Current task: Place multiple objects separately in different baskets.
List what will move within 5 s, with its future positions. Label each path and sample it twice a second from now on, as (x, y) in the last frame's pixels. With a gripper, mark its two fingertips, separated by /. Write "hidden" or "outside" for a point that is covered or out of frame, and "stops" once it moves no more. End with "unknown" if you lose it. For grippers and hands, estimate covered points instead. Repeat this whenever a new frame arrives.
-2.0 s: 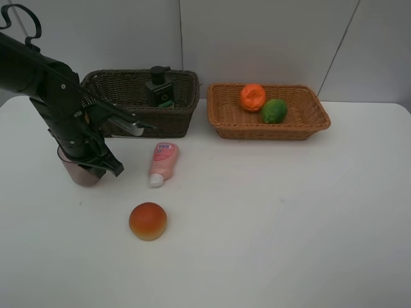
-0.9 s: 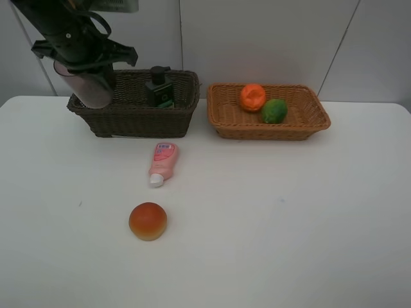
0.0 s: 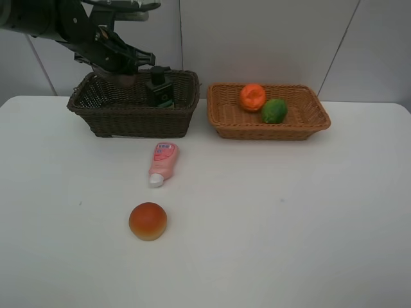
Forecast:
translucent pink cup: (118, 73) (114, 84) (111, 95) (109, 102) stops
pink bottle with white cap: (163, 164) (163, 164) (163, 164) (163, 164) (163, 164) (163, 164) (163, 164) (163, 164) (163, 164) (161, 159) (157, 151)
black robot gripper: (121, 78)/(132, 77) (118, 85)/(133, 83) (114, 92)/(135, 89) (110, 103)/(144, 101) (116, 127)/(158, 128) (129, 147)/(171, 151) (140, 153)/(179, 157) (146, 160)/(182, 165) (150, 162)/(179, 167) (150, 158)/(176, 163) (145, 151)/(172, 157)

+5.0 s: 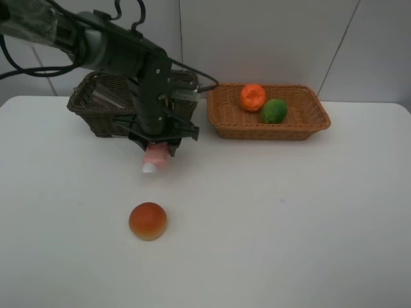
pink bottle with white cap: (157, 151) (144, 116) (113, 67) (124, 83) (135, 99) (139, 107) (139, 109) hidden hidden hidden hidden
black robot gripper: (145, 151)/(172, 157) (132, 112)/(161, 118) (103, 62)/(130, 62) (115, 73)/(142, 73) (127, 85)/(153, 83) (126, 86)/(156, 88) (116, 80)/(153, 90) (155, 150)/(156, 130) (151, 208)/(152, 184) (144, 241)/(149, 214) (147, 246)/(151, 217)

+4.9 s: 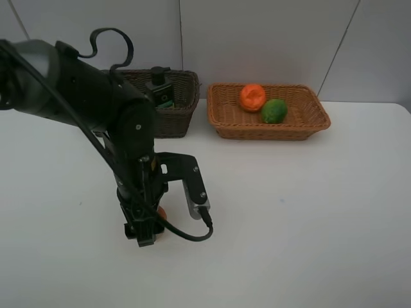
red-orange peach: (148, 221) (148, 221) (148, 224) (177, 183) (206, 142) (228, 112) (244, 91) hidden (236, 114) stops
black robot gripper: (146, 245)/(151, 217) (150, 248)/(152, 219) (149, 248)/(152, 219) (181, 201)/(181, 177) (214, 153)/(211, 134) (235, 121)/(236, 107) (246, 103)/(255, 93) (240, 116)/(250, 107) (237, 104)/(245, 92) (128, 84)/(161, 83) outside

